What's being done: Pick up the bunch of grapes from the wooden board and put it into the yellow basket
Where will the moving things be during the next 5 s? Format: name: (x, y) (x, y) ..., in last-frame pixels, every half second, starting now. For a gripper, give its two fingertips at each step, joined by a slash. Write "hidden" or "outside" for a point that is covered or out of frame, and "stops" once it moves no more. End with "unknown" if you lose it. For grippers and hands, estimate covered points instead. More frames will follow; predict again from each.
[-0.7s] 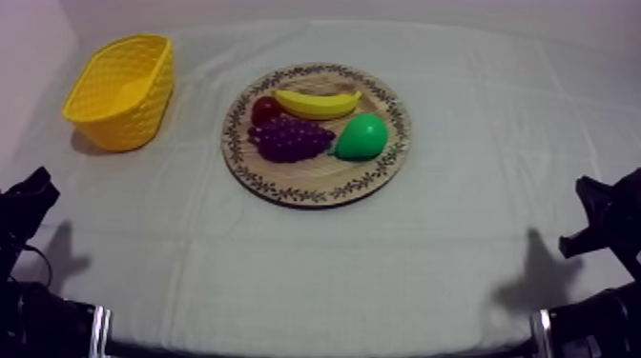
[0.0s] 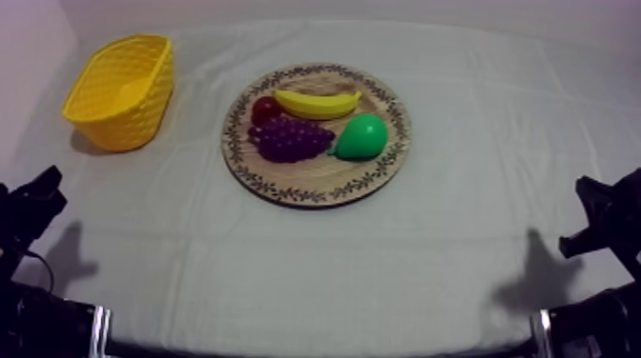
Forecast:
robot's left gripper: (55, 179)/(55, 179) (85, 187)/(85, 187) (101, 145)/(101, 145) (178, 77)/(178, 77) (256, 60)/(256, 60) (256, 62)/(268, 91) (255, 66)/(277, 120) (275, 90)/(296, 147) (286, 103)/(306, 158) (284, 111)/(304, 163) (286, 121)/(303, 162)

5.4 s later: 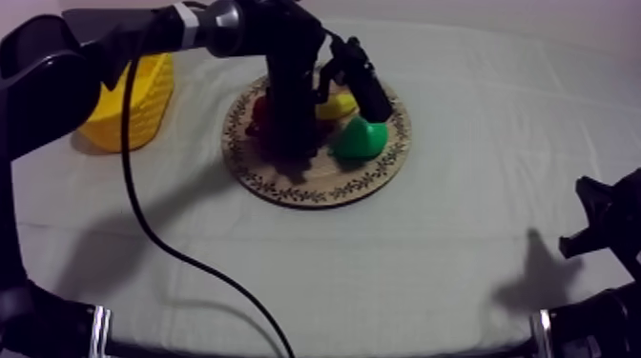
purple bunch of grapes: (289, 137) (299, 110) (262, 75) (212, 37) (162, 36) (111, 45) (100, 64) (110, 91) (115, 100) (120, 98) (124, 97)
robot's left gripper: (287, 120)/(303, 157) (294, 95)/(313, 139) (277, 64)/(303, 110) (214, 24)/(248, 51) (133, 23)/(170, 31) (78, 38)/(116, 36) (87, 58)/(123, 57) (103, 78)/(140, 78) (90, 76)/(133, 74) (79, 67)/(113, 64) (57, 93)/(77, 93)

